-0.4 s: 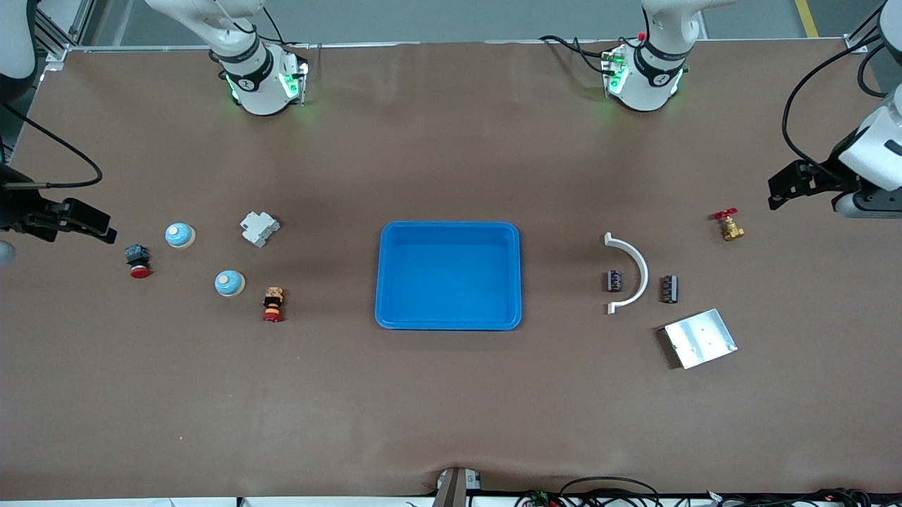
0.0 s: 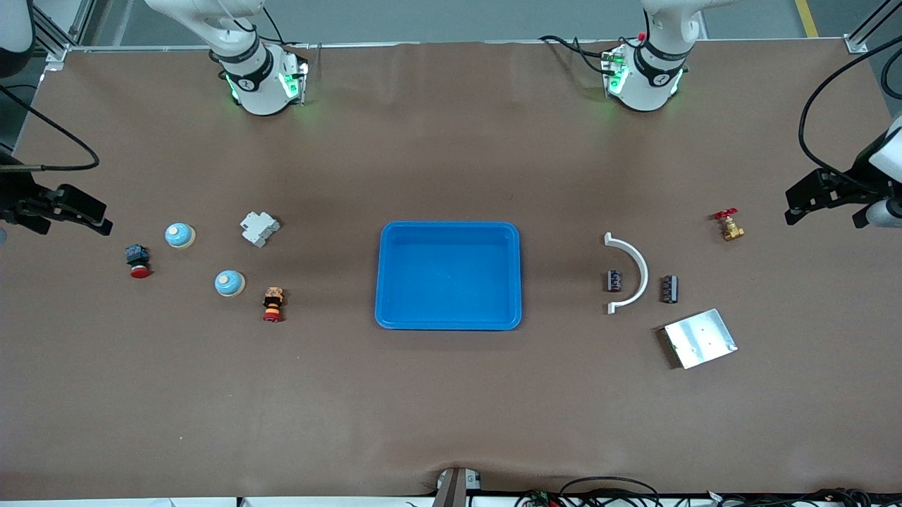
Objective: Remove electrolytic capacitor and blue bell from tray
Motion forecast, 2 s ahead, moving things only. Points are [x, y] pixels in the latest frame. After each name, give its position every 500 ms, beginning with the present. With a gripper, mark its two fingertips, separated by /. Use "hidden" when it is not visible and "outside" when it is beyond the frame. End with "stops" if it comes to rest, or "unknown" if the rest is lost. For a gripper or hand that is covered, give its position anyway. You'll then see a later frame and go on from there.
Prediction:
robot's left gripper: [790, 221]/[852, 223] [771, 239]/[832, 244] [775, 242]/[836, 242] [794, 242]/[857, 241] [792, 242]/[855, 240]
robot's right gripper: [51, 230]/[108, 230] [38, 211]/[97, 212] [30, 189]/[90, 190] [28, 184]/[88, 185] [24, 176]/[84, 179]

